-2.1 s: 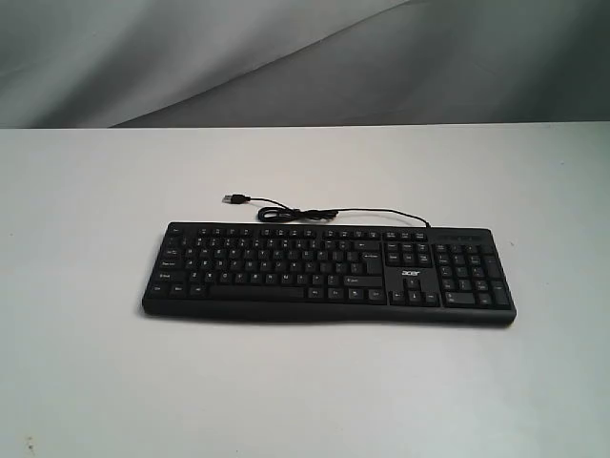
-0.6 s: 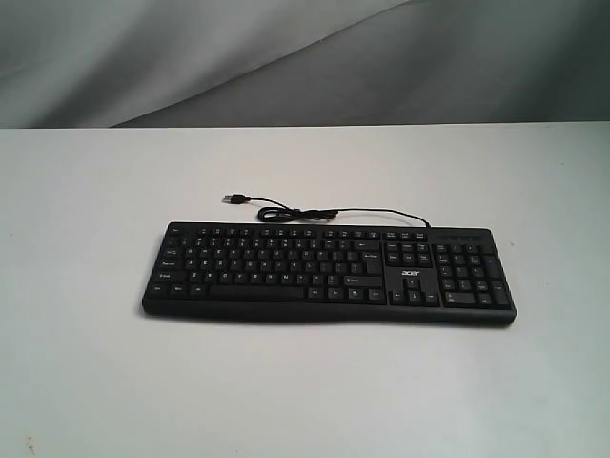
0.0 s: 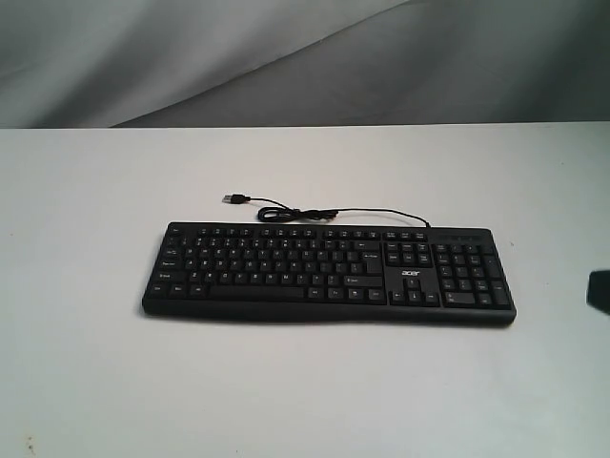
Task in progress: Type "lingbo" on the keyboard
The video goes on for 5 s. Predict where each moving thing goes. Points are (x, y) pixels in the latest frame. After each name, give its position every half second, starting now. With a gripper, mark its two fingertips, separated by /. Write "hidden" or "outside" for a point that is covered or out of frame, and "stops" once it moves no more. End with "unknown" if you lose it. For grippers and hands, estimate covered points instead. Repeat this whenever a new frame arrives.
robot's right gripper: (599, 290)/(599, 290) (579, 241)/(579, 241) (376, 203)/(376, 203) (313, 253)/(313, 253) (288, 242)/(288, 242) (295, 248)/(295, 248) (308, 254)/(308, 254) (303, 255)/(303, 255) (303, 264)/(303, 264) (304, 268)/(304, 268) (297, 248)/(297, 248)

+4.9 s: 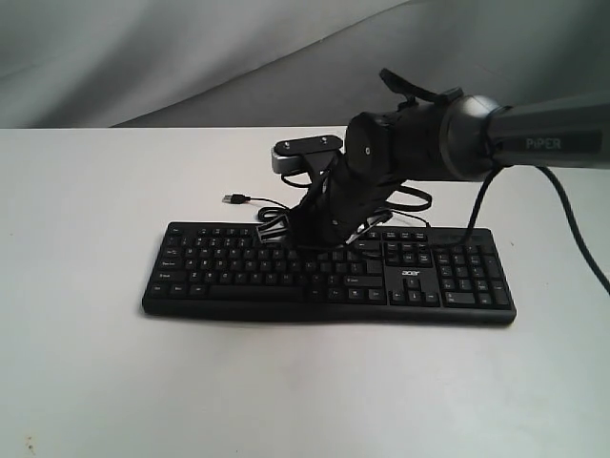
robot's right gripper: (300, 256)/(300, 256) (285, 240)/(285, 240) (279, 242)/(279, 242) (283, 245)/(283, 245) (285, 255)/(285, 255) (280, 244)/(280, 244) (260, 267)/(260, 267) (261, 268)/(261, 268) (262, 275)/(262, 275) (264, 280)/(264, 280) (256, 256)/(256, 256)

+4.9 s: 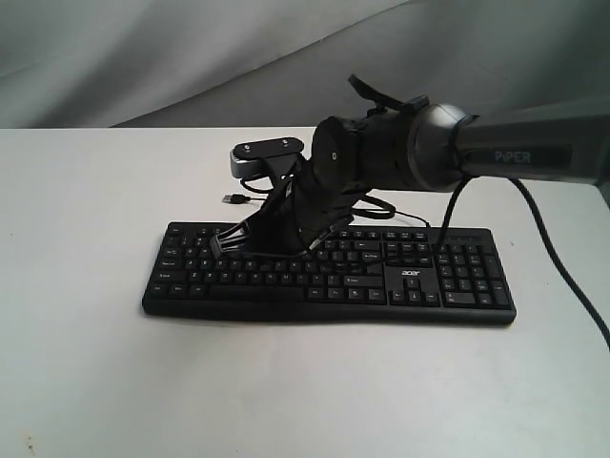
robot's right gripper: (259, 259)/(259, 259) (242, 244)/(242, 244) (238, 257)/(238, 257) (239, 261)/(239, 261) (240, 263)/(240, 263) (240, 261)/(240, 261) (245, 268)/(245, 268) (245, 266)/(245, 266) (247, 274)/(247, 274) (248, 275)/(248, 275) (263, 236)/(263, 236)

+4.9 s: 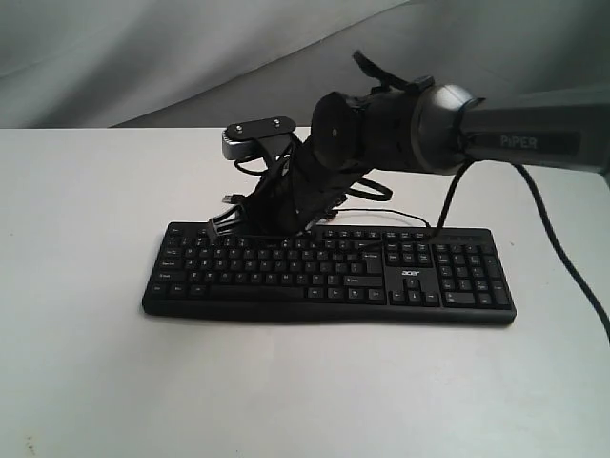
robot's right gripper: (251, 242)/(251, 242) (303, 244)/(303, 244) (299, 244)/(299, 244) (300, 248)/(300, 248) (300, 245)/(300, 245) (300, 253)/(300, 253) (301, 229)/(301, 229) (414, 23)/(414, 23) outside outside outside

